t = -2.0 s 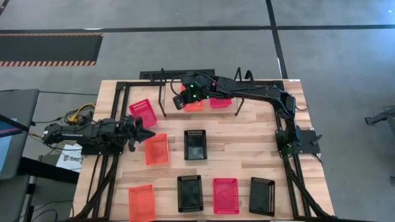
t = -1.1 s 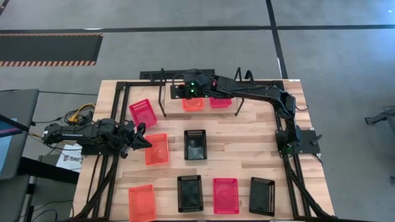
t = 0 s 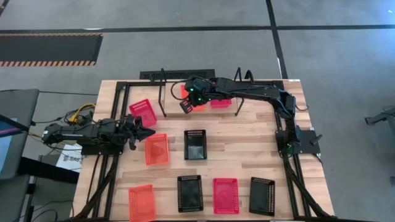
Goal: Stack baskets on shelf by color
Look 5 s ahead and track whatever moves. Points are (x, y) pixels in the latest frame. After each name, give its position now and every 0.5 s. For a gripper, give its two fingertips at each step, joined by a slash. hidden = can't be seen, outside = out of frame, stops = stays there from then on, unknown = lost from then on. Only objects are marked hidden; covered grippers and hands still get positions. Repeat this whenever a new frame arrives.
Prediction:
robot's left gripper: (156, 132)/(156, 132) (156, 132)/(156, 132) (156, 132)/(156, 132) (156, 132)/(156, 132) (156, 132)/(156, 132) (156, 132)/(156, 132) (156, 130)/(156, 130) (145, 123)/(145, 123) (156, 120)/(156, 120) (173, 136)/(173, 136) (174, 157)/(174, 157)
robot's right gripper: (190, 99)/(190, 99) (196, 97)/(196, 97) (199, 96)/(199, 96) (200, 101)/(200, 101) (201, 99)/(201, 99) (202, 98)/(202, 98) (197, 99)/(197, 99) (203, 105)/(203, 105) (213, 117)/(213, 117) (228, 149)/(228, 149) (223, 160)/(223, 160)

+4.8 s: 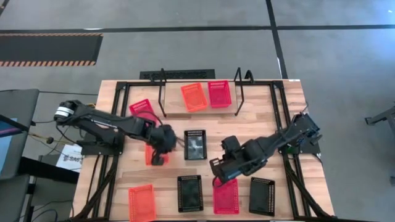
black plastic basket: (196, 145) (196, 145) (196, 145) (196, 145) (196, 145) (196, 141) (198, 127) (192, 113) (175, 102) stops
robot's left gripper: (171, 154)/(171, 154) (184, 152)/(184, 152) (188, 146)/(185, 150) (188, 144)/(184, 148) (188, 145)/(184, 148) (194, 142)/(190, 144) (200, 138)/(200, 138) (181, 116)/(181, 116) (171, 108)/(171, 108) (171, 111)/(171, 111) (174, 115)/(174, 115)
robot's right gripper: (225, 159)/(225, 159) (219, 158)/(219, 158) (209, 148)/(209, 148) (207, 149)/(207, 149) (206, 150)/(206, 149) (205, 150)/(206, 150) (205, 150)/(205, 150) (213, 139)/(213, 139) (232, 121)/(232, 121) (227, 123)/(227, 123) (207, 117)/(207, 117)

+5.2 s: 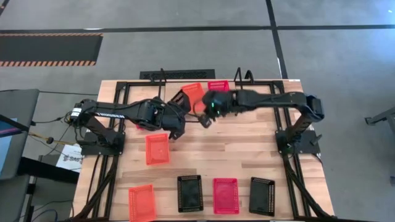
orange plastic basket: (195, 97) (195, 97) (195, 97) (196, 97) (196, 96) (198, 96) (200, 95) stops
robot's left gripper: (175, 115)/(175, 115) (179, 111)/(179, 111) (179, 107)/(179, 107) (178, 105)/(178, 105) (177, 104)/(177, 104) (176, 103)/(176, 103) (182, 98)/(182, 98) (190, 100)/(190, 100) (182, 100)/(182, 100) stops
robot's right gripper: (203, 111)/(203, 111) (203, 103)/(203, 103) (201, 108)/(201, 108) (200, 104)/(200, 104) (206, 98)/(206, 98) (208, 87)/(208, 87) (220, 76)/(220, 76) (221, 82)/(221, 82) (221, 82)/(221, 82) (222, 82)/(222, 82) (220, 86)/(220, 86)

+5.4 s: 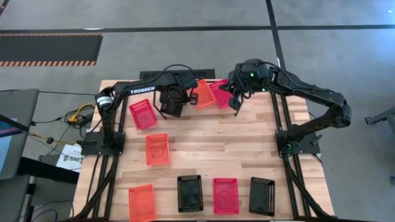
robot's left gripper: (184, 103)/(184, 103) (186, 99)/(187, 99) (193, 93)/(197, 94) (183, 99)/(184, 99) (183, 106)/(183, 106) (182, 110)/(182, 110) stops
robot's right gripper: (219, 88)/(219, 88) (219, 88)/(219, 88) (223, 91)/(223, 91) (215, 104)/(215, 104) (197, 103)/(197, 103) (199, 104)/(199, 104) (200, 101)/(200, 101) (201, 100)/(201, 100) (201, 107)/(201, 107) (190, 108)/(190, 108) (194, 100)/(194, 100)

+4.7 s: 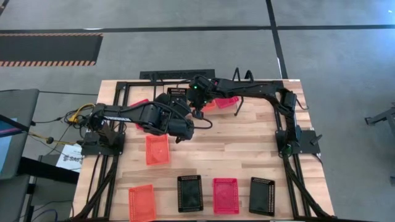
robot's right gripper: (188, 106)/(188, 106) (198, 104)/(198, 104) (195, 105)/(195, 105) (195, 107)/(195, 107) (193, 105)/(193, 105) (194, 104)/(194, 104) (194, 104)/(194, 104) (195, 103)/(195, 103) (195, 105)/(195, 105) (196, 108)/(196, 108) (191, 99)/(191, 99)

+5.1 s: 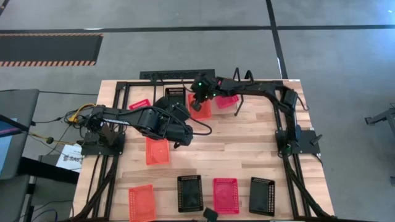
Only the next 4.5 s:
orange plastic basket: (199, 105) (199, 101) (199, 101) (199, 101) (199, 101) (199, 101) (199, 101) (199, 98) stops
robot's right gripper: (192, 96)/(192, 96) (194, 87)/(194, 87) (195, 91)/(195, 91) (192, 97)/(192, 97) (193, 88)/(193, 88) (197, 95)/(197, 95) (200, 92)/(200, 92) (198, 86)/(198, 86) (203, 86)/(203, 86) (224, 100)/(224, 100)

